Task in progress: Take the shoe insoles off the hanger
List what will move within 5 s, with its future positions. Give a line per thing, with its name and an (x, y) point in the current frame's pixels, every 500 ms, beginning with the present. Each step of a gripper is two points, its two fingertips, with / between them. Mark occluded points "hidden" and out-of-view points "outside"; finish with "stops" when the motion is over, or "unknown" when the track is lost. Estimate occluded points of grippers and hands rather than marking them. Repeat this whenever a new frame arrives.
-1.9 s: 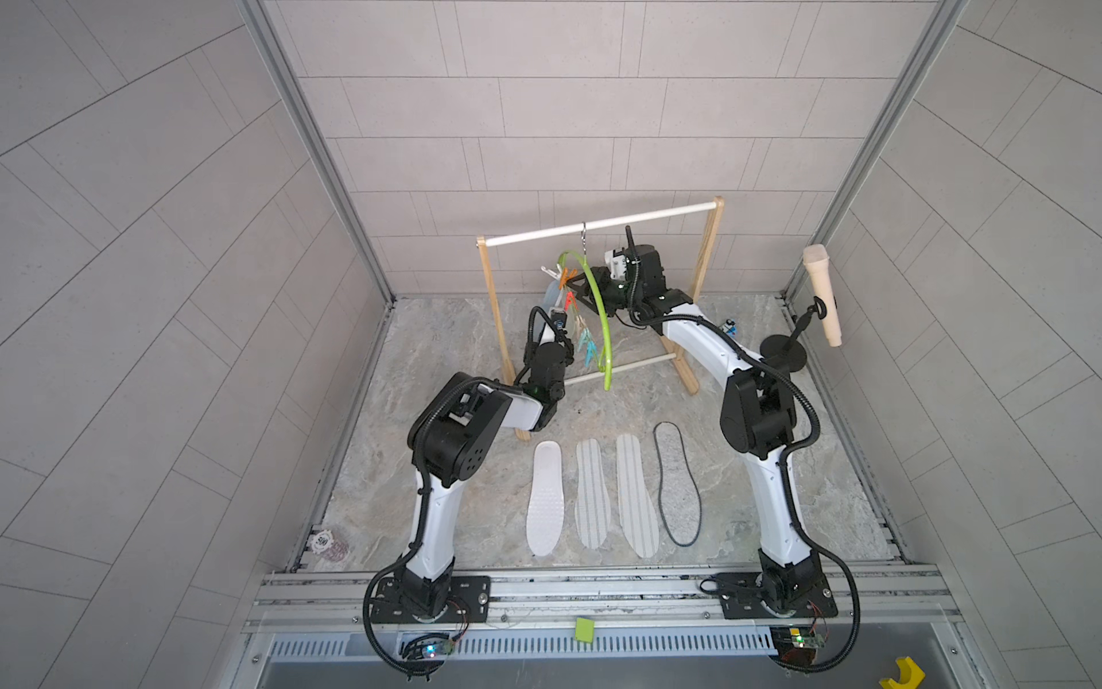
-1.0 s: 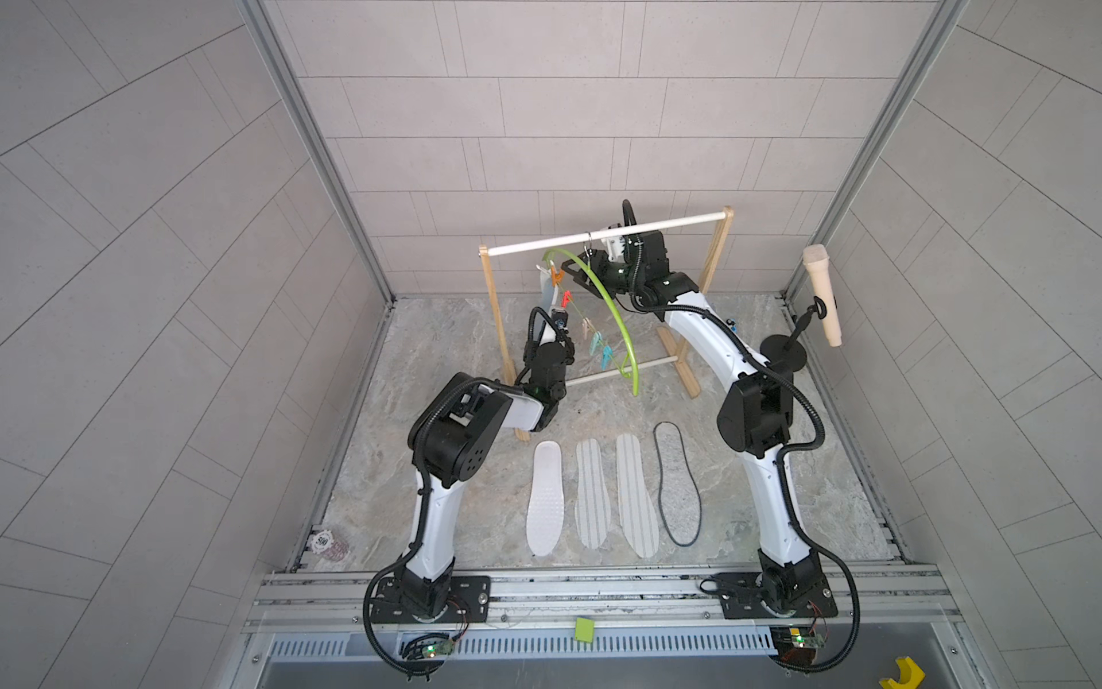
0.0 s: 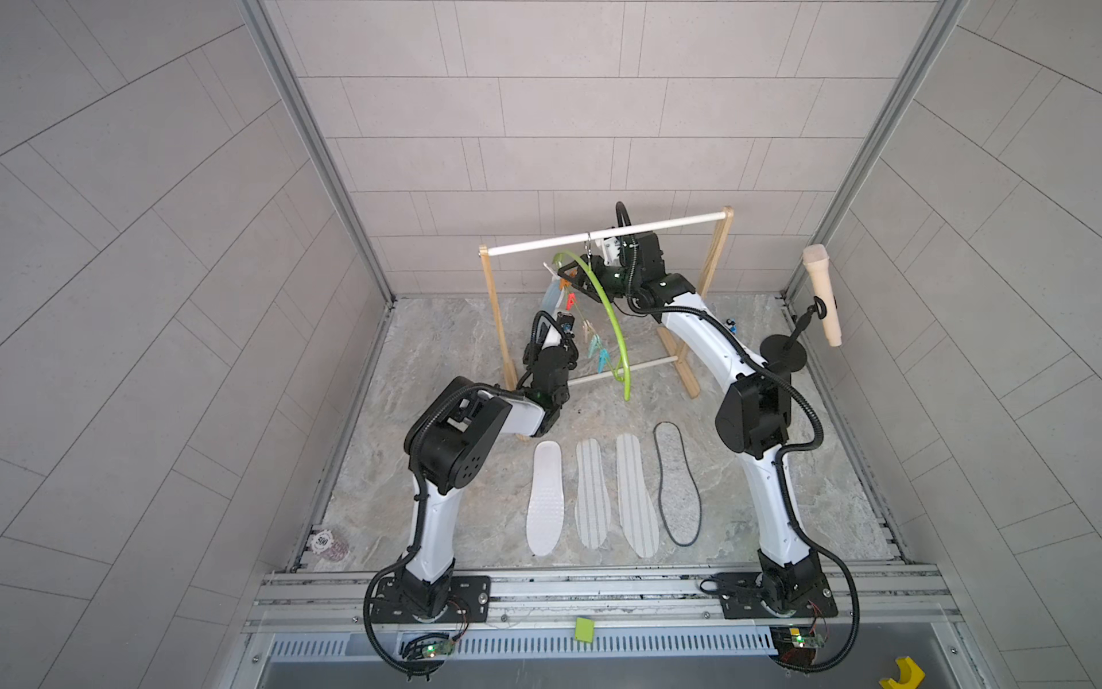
blue and white insole: (551, 310) (551, 312) (550, 313) (549, 316) (549, 319) (549, 320) (552, 320) (557, 321) (568, 326) (564, 334) (540, 345)
left gripper: (554, 317)/(560, 317) (554, 319)/(560, 319) (553, 321)/(558, 321) (553, 324)/(558, 324) (553, 326)/(558, 326) (553, 326)/(558, 326) (554, 326)/(559, 326) (559, 328)/(564, 328) (569, 334)/(575, 334) (565, 342)/(570, 342) (540, 355)/(545, 355)
right gripper: (560, 270)/(568, 282) (563, 272)/(568, 281) (563, 275)/(568, 283) (562, 278)/(567, 286) (564, 278)/(569, 287) (572, 270)/(579, 284) (570, 278)/(576, 288) (570, 282)/(578, 292) (592, 281)/(603, 300) (613, 298)/(630, 317) (638, 320)/(654, 336)

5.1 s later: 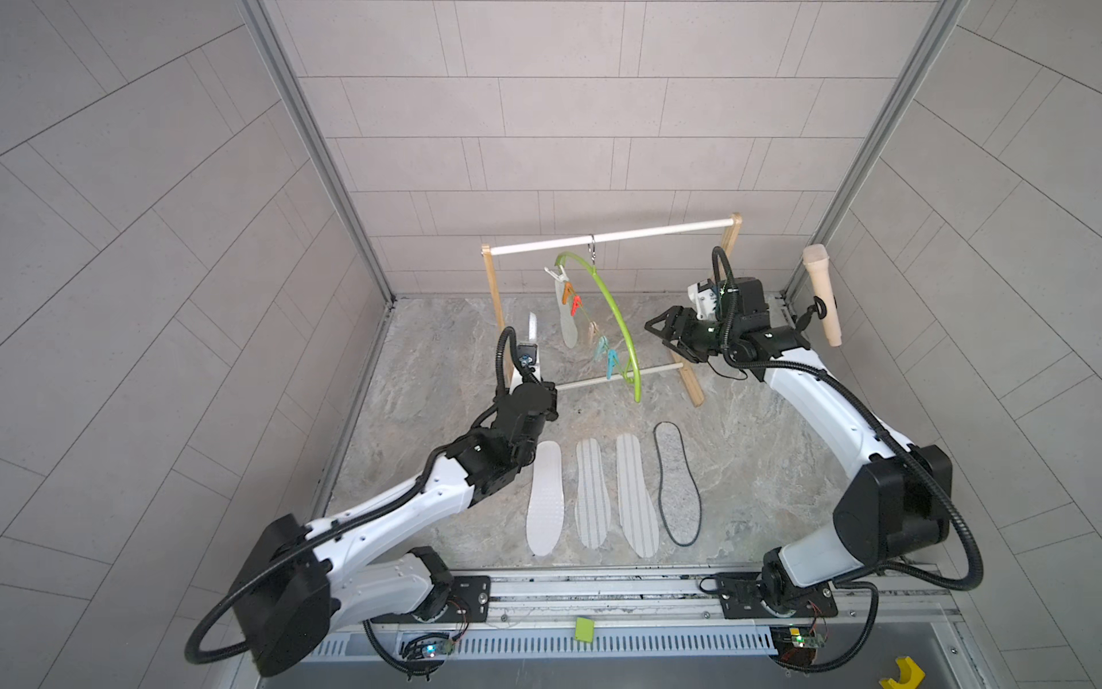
blue and white insole: (532, 348) (564, 347) (596, 346) (596, 315) (587, 282) (594, 272) (588, 232) (548, 278) (511, 317) (502, 330) (504, 334)
left gripper: (532, 358)/(537, 358) (565, 349)/(566, 351) (598, 339)/(594, 343) (592, 308)/(589, 313) (580, 272)/(577, 277) (575, 267)/(570, 274) (513, 244)/(502, 265) (535, 267)/(519, 281) (544, 280)/(515, 293) (534, 301)/(505, 310) (530, 313)/(504, 320)
right gripper: (646, 326)/(661, 341) (653, 335)/(664, 344) (659, 344)/(666, 348) (635, 334)/(642, 341) (628, 326)/(632, 331) (622, 310)/(625, 313) (619, 282)/(623, 287) (584, 319)/(587, 324) (550, 361)/(555, 366) stops

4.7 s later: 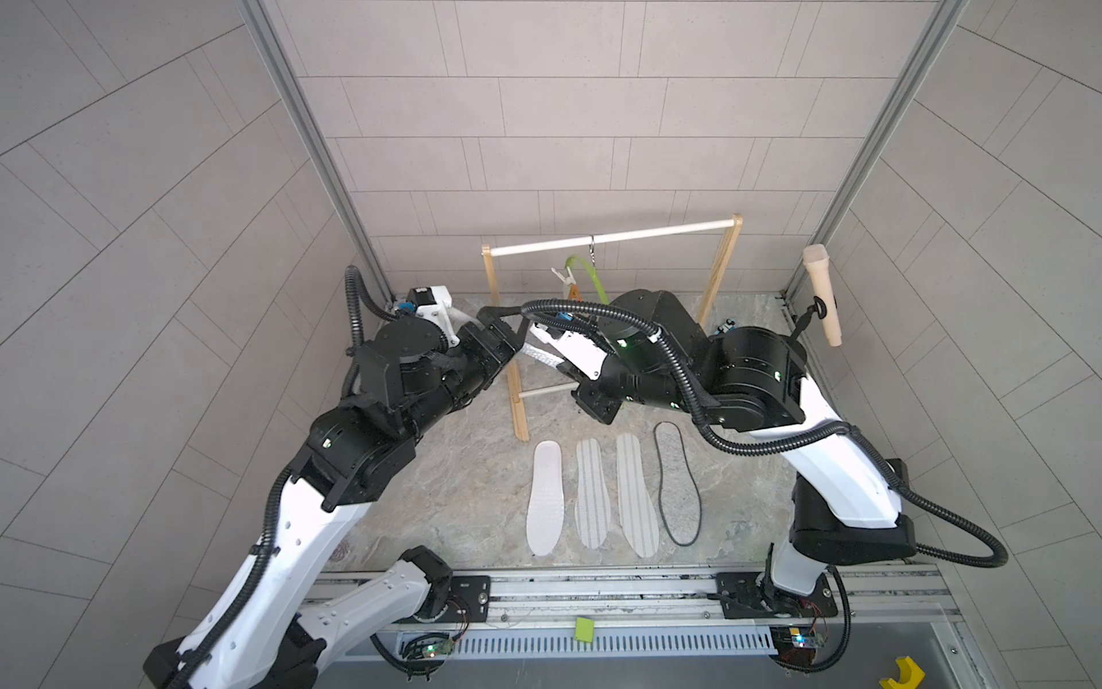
blue and white insole: (499, 334) (508, 334) (515, 335) (529, 336) (562, 335) (577, 331) (628, 299) (683, 355) (725, 428) (725, 469) (722, 479)
left gripper: (529, 310)/(501, 317) (532, 315)/(506, 323) (532, 321)/(511, 329) (536, 329)/(530, 332) (568, 322)/(564, 326) (585, 317)/(582, 320) (557, 282)/(548, 288) (501, 311)/(489, 320) (454, 349)/(440, 361) (456, 356)/(443, 368) (455, 358)/(442, 370)
right gripper: (554, 365)/(560, 370) (556, 367)/(561, 373) (557, 370)/(562, 379) (577, 355)/(588, 363) (615, 321)/(631, 314) (598, 334)/(604, 338) (646, 309)/(649, 313) (697, 362)/(700, 366) (734, 426)/(737, 432) (728, 453)/(731, 459) (724, 463)/(727, 469)

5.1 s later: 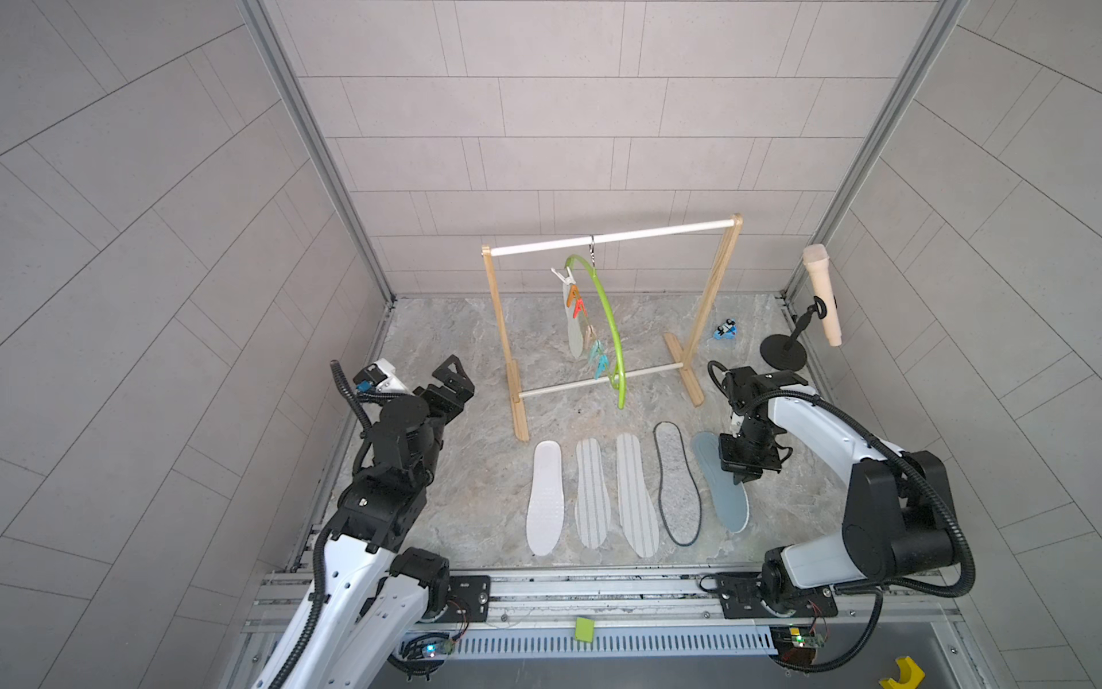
left gripper: (455, 357)/(441, 369) (455, 357)/(441, 369) (454, 359)/(439, 371) (453, 361)/(438, 373) (458, 359)/(443, 371) (535, 379)/(516, 394) (564, 383)/(582, 384) (564, 362)/(592, 361) (561, 337)/(589, 337) (557, 317)/(585, 317) (553, 315)/(576, 315)
right gripper: (723, 465)/(727, 470) (719, 468)/(724, 473) (722, 471)/(727, 480) (726, 475)/(731, 488) (731, 455)/(751, 470) (681, 397)/(704, 410) (639, 355)/(660, 370) (625, 339)/(644, 355) (616, 328)/(634, 344) (607, 315)/(622, 332) (592, 295)/(605, 312)

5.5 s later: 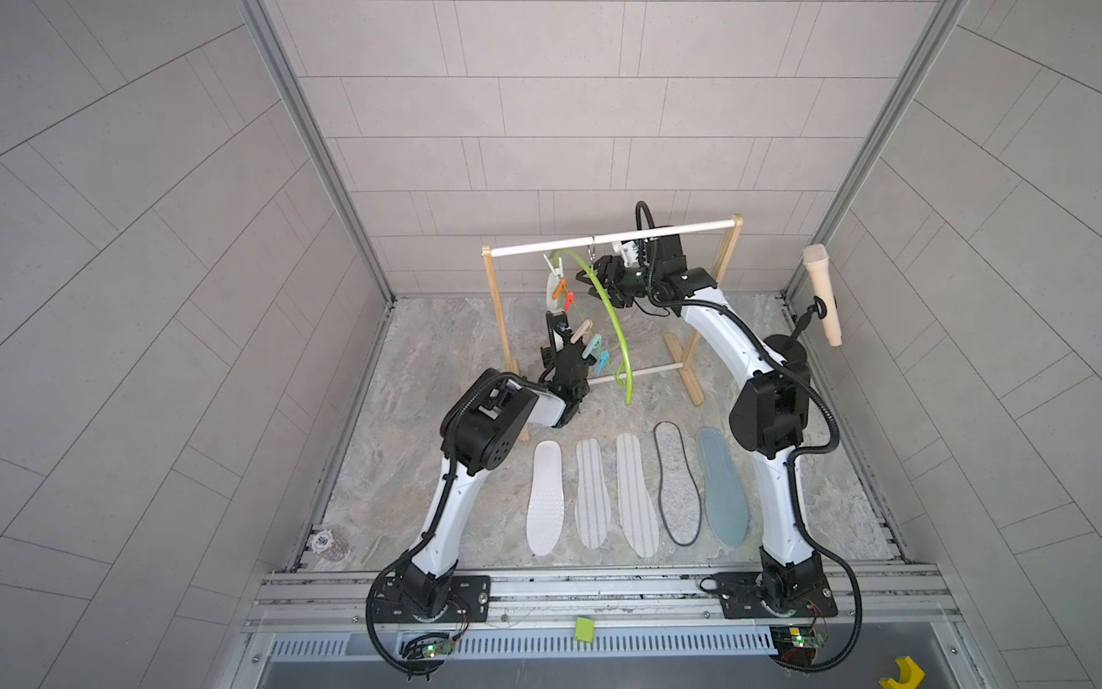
left gripper: (549, 313)/(567, 313) (549, 315)/(560, 315) (558, 327)/(565, 327) stops
right gripper: (577, 276)/(589, 293) (572, 270)/(584, 289) (563, 274)/(577, 293) (568, 285)/(583, 301) (579, 298)/(595, 312) (597, 320)/(613, 333) (593, 309)/(606, 324) (586, 300)/(597, 315) (581, 308)/(589, 319) (577, 317)/(582, 324) (577, 317)/(582, 324)

